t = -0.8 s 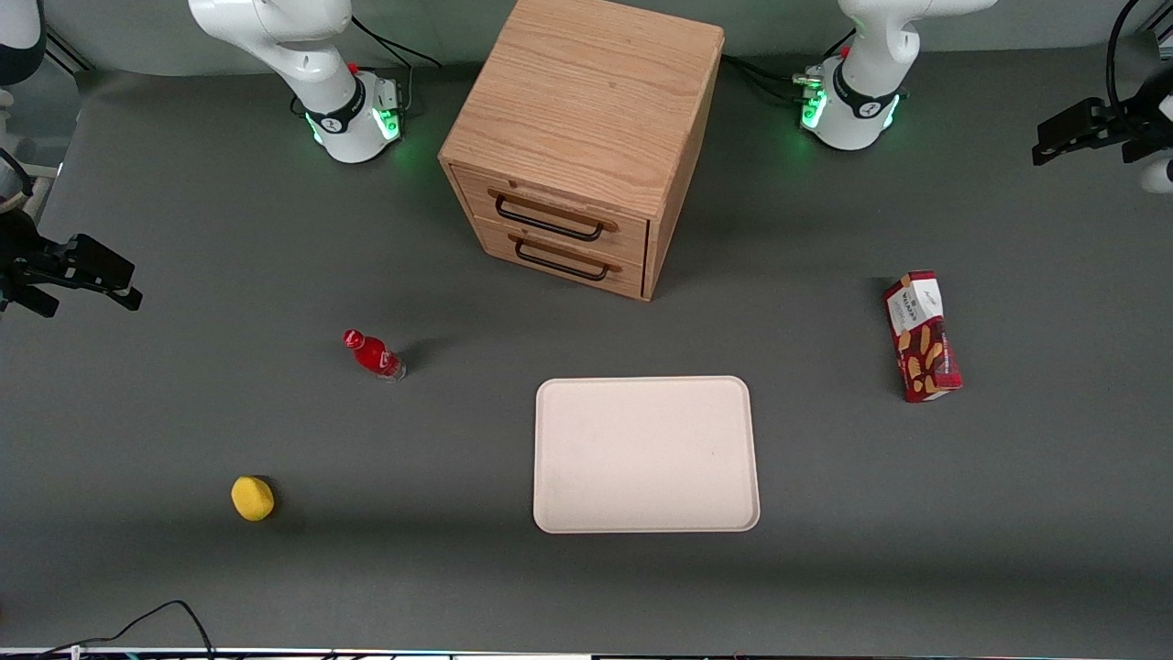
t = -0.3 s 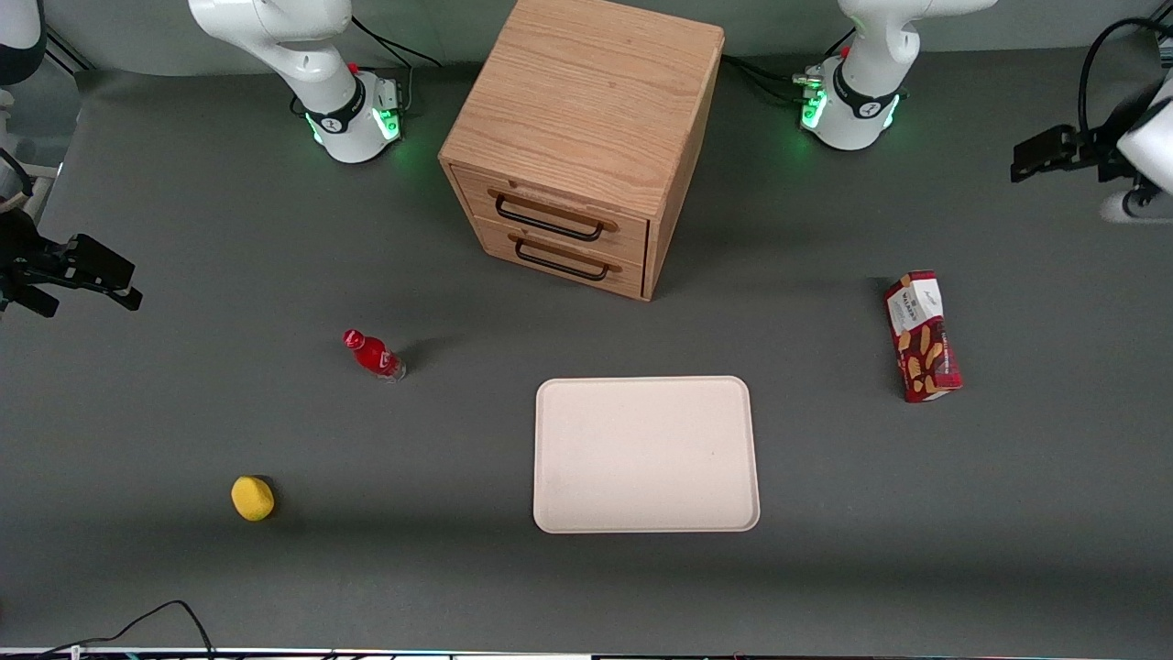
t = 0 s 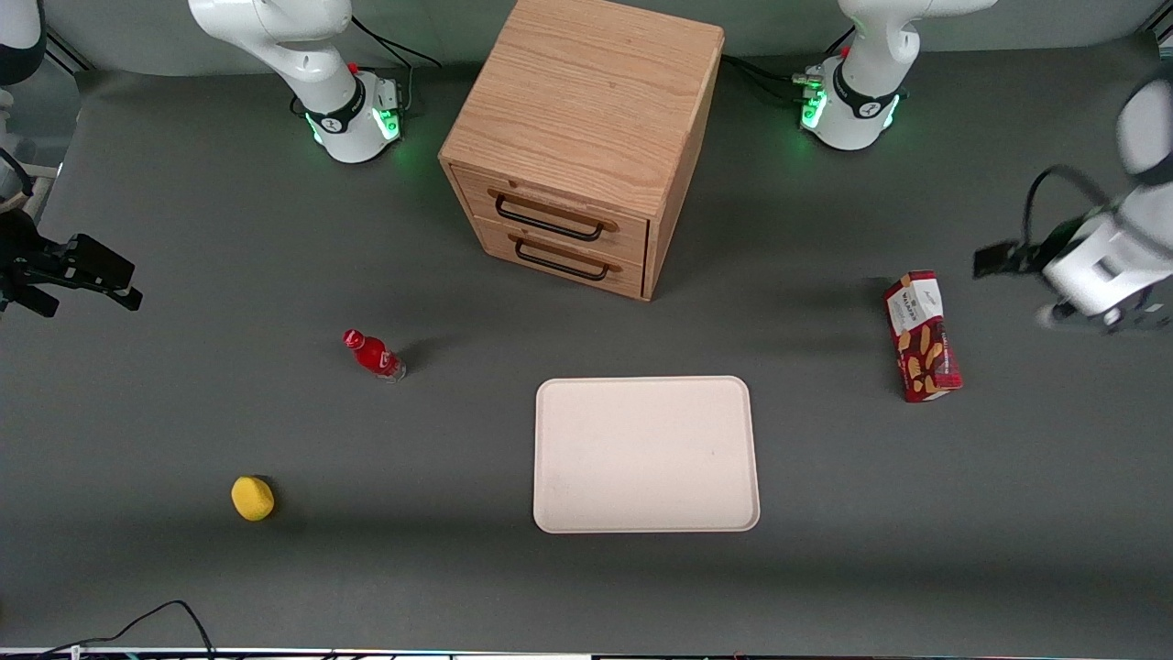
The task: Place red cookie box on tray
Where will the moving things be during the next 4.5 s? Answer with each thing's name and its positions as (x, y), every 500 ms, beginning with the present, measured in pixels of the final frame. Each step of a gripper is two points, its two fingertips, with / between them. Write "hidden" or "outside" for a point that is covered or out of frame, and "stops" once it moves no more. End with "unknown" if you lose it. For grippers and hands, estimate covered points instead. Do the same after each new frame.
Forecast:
red cookie box: (922, 335) (922, 335) (931, 337) (980, 321) (983, 310) (831, 382) (752, 441) (736, 453) stops
gripper: (982, 262)/(1051, 266) (913, 331)/(967, 336) (921, 345)/(937, 347) (954, 338)/(958, 339) (988, 321)/(994, 321) (797, 393)/(803, 393) (733, 462)/(738, 461) (735, 459)/(766, 456) (826, 362)/(892, 360) (990, 207)/(1069, 206)

